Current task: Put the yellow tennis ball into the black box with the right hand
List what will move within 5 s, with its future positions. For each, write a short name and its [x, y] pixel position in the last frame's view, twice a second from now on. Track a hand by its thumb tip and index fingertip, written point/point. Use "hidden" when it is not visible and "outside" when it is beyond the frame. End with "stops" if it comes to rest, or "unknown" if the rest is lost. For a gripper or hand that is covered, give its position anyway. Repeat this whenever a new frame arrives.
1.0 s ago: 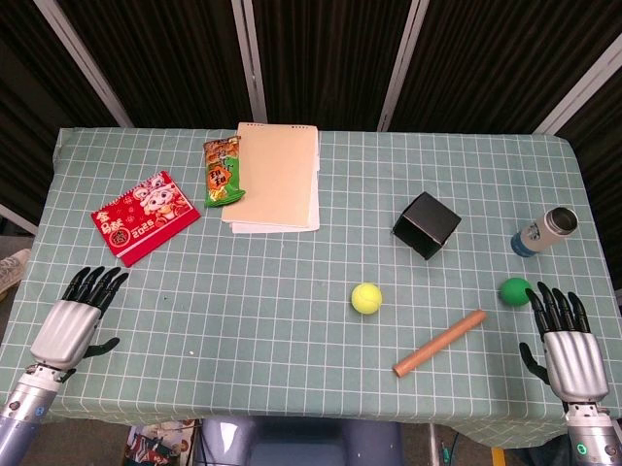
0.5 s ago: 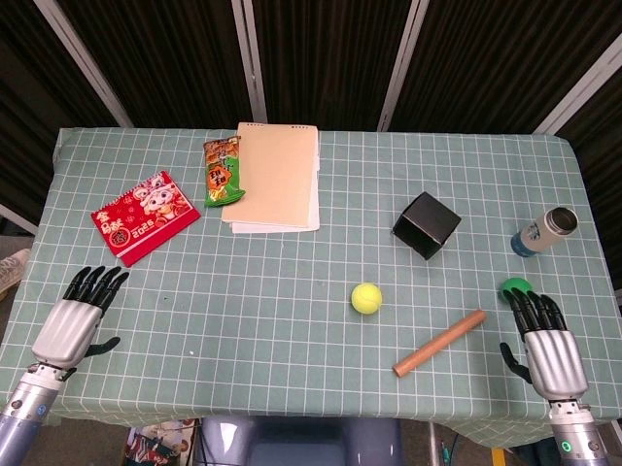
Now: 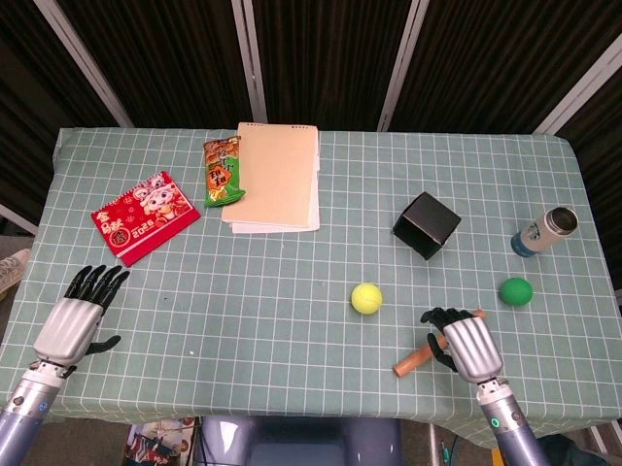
yellow tennis ball: [366, 298] [366, 298] [366, 298] [366, 298] [366, 298] [367, 297] [371, 291] [376, 285] [381, 276] [383, 270] [385, 266]
right robot hand: [431, 335]/[422, 320] [396, 338]/[385, 330] [360, 339]/[350, 333] [350, 334]/[339, 330] [344, 334]/[332, 331] [339, 332]/[327, 329] [345, 322]/[331, 314] [352, 312]/[337, 297] [365, 305]/[350, 289] [379, 300]/[364, 284] [379, 295]/[364, 276]

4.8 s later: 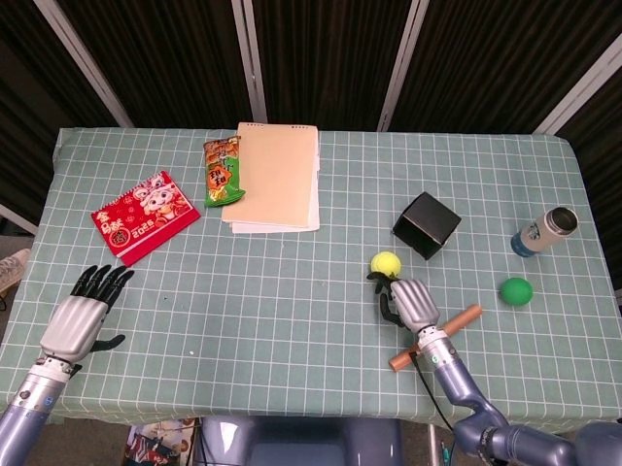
yellow tennis ball: [386, 266] [384, 267] [382, 258] [386, 241] [387, 239] [387, 240] [387, 240] [391, 237] [410, 231] [421, 223] [422, 223]
wooden rod: [435, 338] [434, 336] [432, 333] [431, 331] [431, 331] [430, 330] [428, 327] stops
right robot hand: [383, 295]/[368, 278] [373, 294]/[357, 274] [372, 283]/[357, 259] [380, 275]/[368, 245] [372, 278]/[362, 246] [366, 273]/[356, 241] [363, 265]/[352, 234] [365, 256]/[355, 226] [378, 250]/[370, 220] [398, 248]/[391, 217] [403, 253]/[396, 223]

